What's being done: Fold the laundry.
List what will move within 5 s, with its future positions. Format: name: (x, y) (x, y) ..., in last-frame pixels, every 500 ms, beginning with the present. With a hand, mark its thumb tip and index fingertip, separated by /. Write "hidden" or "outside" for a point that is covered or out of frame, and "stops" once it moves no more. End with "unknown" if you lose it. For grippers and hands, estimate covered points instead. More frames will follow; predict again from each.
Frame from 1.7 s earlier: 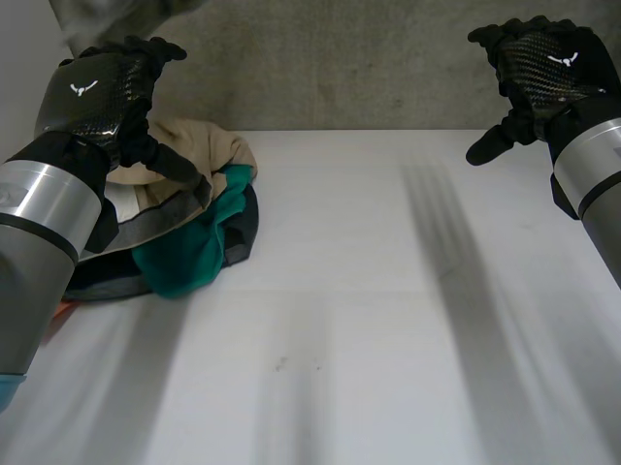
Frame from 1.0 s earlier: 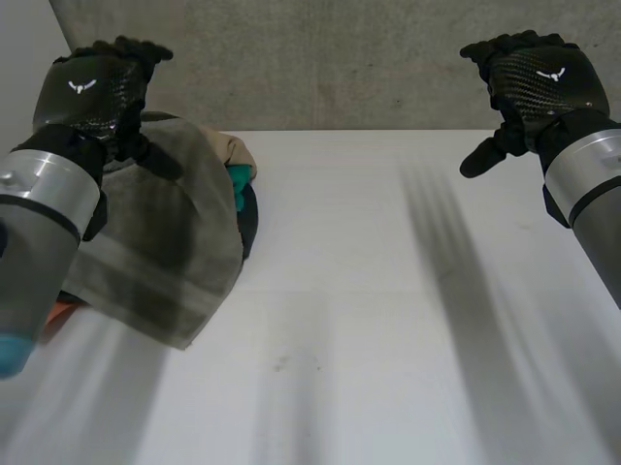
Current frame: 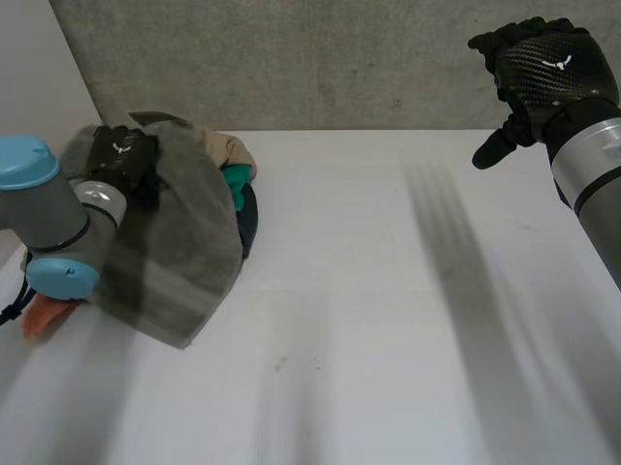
grey towel: (147, 225) (263, 259) (368, 291) (373, 285) (382, 281) (394, 279) (404, 266) (395, 264) (368, 296) (364, 265) (363, 226)
tan buttoned garment: (155, 179) (155, 179) (156, 179) (157, 179) (140, 177) (118, 176) stops
teal cloth: (186, 238) hidden hidden (184, 241) (171, 242) (153, 242) stops
black garment: (155, 248) (155, 248) (155, 248) (153, 248) (140, 247) (122, 246) stops
orange cloth: (63, 266) (63, 266) (63, 266) (60, 266) (49, 268) (34, 271) stops
left robot hand: (155, 197)/(157, 143) (248, 194)/(264, 111) (317, 195)/(345, 85) (219, 212)/(232, 143) (152, 207)/(160, 155) (183, 219)/(201, 144) (282, 253)/(302, 191) (283, 242)/(288, 220) (277, 255)/(283, 233) (249, 214)/(255, 189) (213, 156)/(218, 132)
right robot hand: (477, 163)/(471, 44) (491, 181)/(475, 76) (502, 212)/(471, 121) (464, 263)/(432, 209) (444, 274)/(426, 243) (453, 250)/(429, 220) (456, 213)/(426, 181) (472, 209)/(447, 155) (465, 319)/(442, 227) (483, 309)/(461, 246) (529, 201)/(513, 173)

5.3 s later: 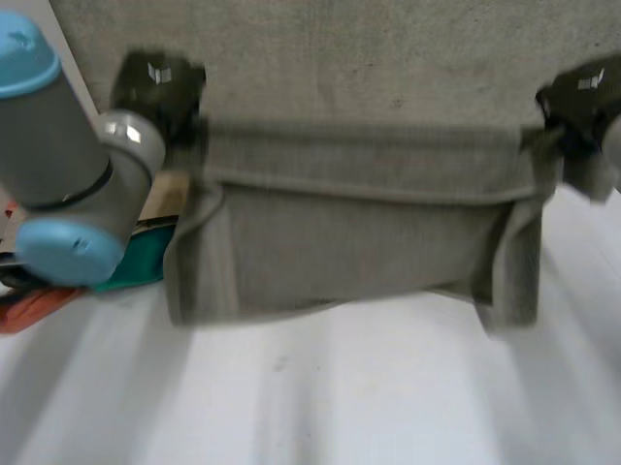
grey towel: (367, 215) (369, 136) (363, 246) (359, 247) (357, 247) (370, 246) (380, 247) (380, 254) stops
left robot hand: (199, 132)/(201, 111) (204, 130)/(208, 105) (215, 248)/(231, 188) (197, 309)/(218, 262) (194, 293)/(224, 248) (188, 267)/(211, 233) (185, 254)/(205, 226) (198, 288)/(223, 254) (208, 305)/(236, 266) (213, 297)/(236, 268) (206, 324)/(233, 282)
right robot hand: (563, 147)/(546, 124) (539, 135)/(523, 109) (537, 256)/(514, 197) (555, 322)/(505, 265) (529, 301)/(485, 251) (560, 265)/(530, 230) (582, 241)/(565, 218) (571, 263)/(554, 240) (562, 280)/(545, 257) (563, 284)/(545, 261) (562, 289)/(543, 265)

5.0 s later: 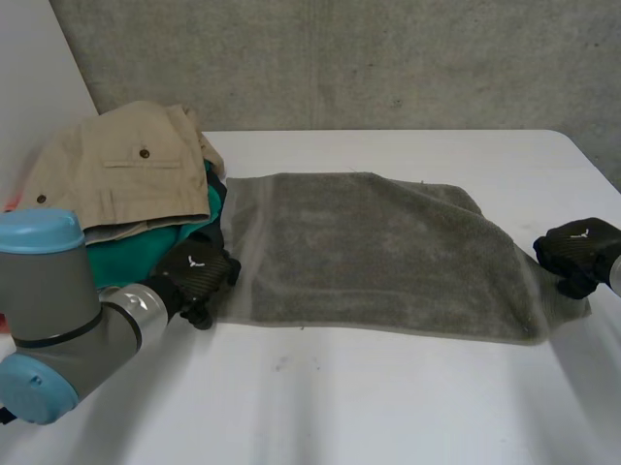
grey towel: (380, 258) (380, 258) (384, 259) (391, 260) (394, 261) stops
left robot hand: (206, 324)/(233, 282) (213, 312)/(236, 274) (214, 309)/(236, 269) (211, 311)/(236, 266) (216, 301)/(239, 260) (222, 288)/(243, 254) (229, 274)/(246, 248) (224, 275)/(244, 248) (224, 294)/(247, 266) (226, 296)/(249, 265) (229, 290)/(253, 256)
right robot hand: (562, 289)/(543, 265) (558, 292)/(540, 268) (563, 291)/(545, 268) (573, 287)/(557, 265) (571, 292)/(554, 269) (565, 299)/(547, 275) (560, 306)/(540, 281) (558, 310)/(539, 284) (557, 313)/(537, 287) (554, 316)/(534, 289) (553, 319)/(532, 291)

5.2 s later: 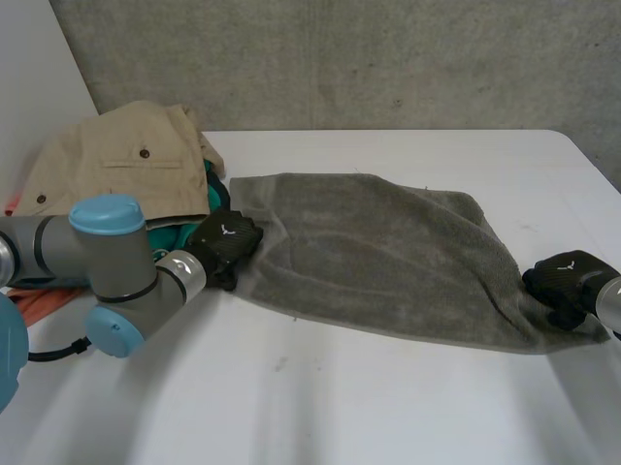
grey towel: (398, 262) (408, 262) (400, 215) (402, 162) (398, 177) (398, 215) (398, 215) (397, 217) (392, 208) (380, 194) (400, 203)
left robot hand: (231, 286)/(254, 251) (233, 239)/(247, 219) (179, 176)/(182, 158) (212, 141)/(220, 118) (225, 179)/(234, 156) (230, 214)/(237, 191) (229, 212)/(237, 190) (221, 208)/(228, 186) (225, 164)/(228, 143) (230, 117)/(232, 98) (224, 148)/(229, 123)
right robot hand: (552, 320)/(531, 292) (559, 310)/(540, 285) outside (593, 149)/(582, 125) (576, 206)/(556, 159) (552, 294)/(523, 242) (536, 287)/(512, 247) (530, 274)/(507, 230) (443, 274)/(424, 212) (444, 242)/(444, 200) (535, 215)/(533, 191)

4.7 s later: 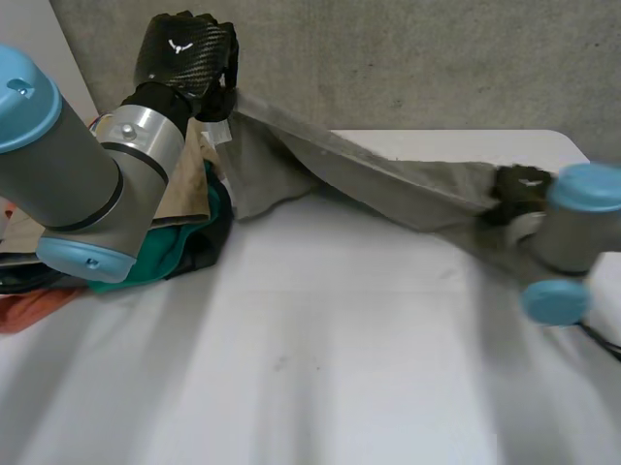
grey towel: (374, 189) (417, 212) (408, 215) (441, 255) (448, 252) (445, 232) (421, 203) (404, 170) (416, 161) (425, 250) (458, 102)
left robot hand: (230, 105)/(232, 85) (219, 177)/(227, 148) (342, 244)/(364, 171) (293, 219)/(300, 189) (351, 247)/(357, 208) (345, 225)/(349, 186) (266, 146)/(272, 117) (243, 127)/(255, 100) (248, 178)/(260, 149) (252, 254)/(266, 226) (192, 72)/(197, 51)
right robot hand: (483, 220)/(494, 196) (570, 211)/(560, 188) (509, 183)/(492, 158) (548, 131)/(537, 102) (550, 131)/(529, 101) (551, 131)/(524, 101) outside (583, 123)/(575, 99) (582, 162)/(572, 137) (602, 233)/(588, 209) outside

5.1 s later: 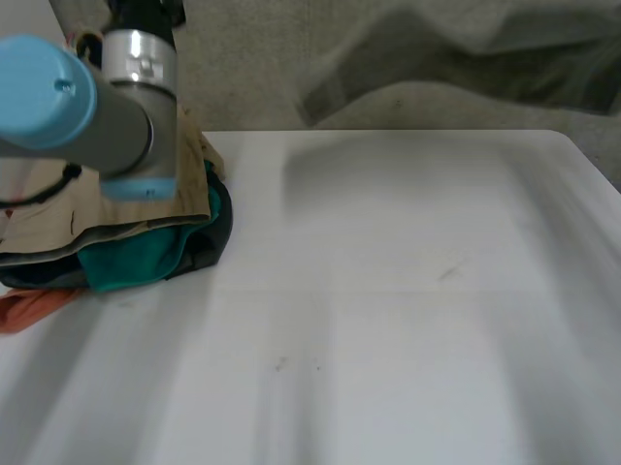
grey towel: (466, 60) (456, 174) (461, 165) (439, 158) (416, 151) (412, 44) (409, 191) (404, 291) (409, 281) (413, 270) (415, 264)
left robot hand: (177, 23)/(180, 4) (288, 232)/(307, 143) (339, 255)/(349, 184) (293, 178)/(301, 124) (247, 102)/(252, 65) outside (220, 231)/(236, 201) (210, 365)/(240, 323) (228, 318)/(256, 259) (246, 270)/(273, 195) (257, 241)/(283, 157)
right robot hand: outside (560, 171)/(539, 139) (582, 8)/(568, 0) outside outside outside (603, 200)/(591, 177) (608, 321)/(592, 303) outside outside outside

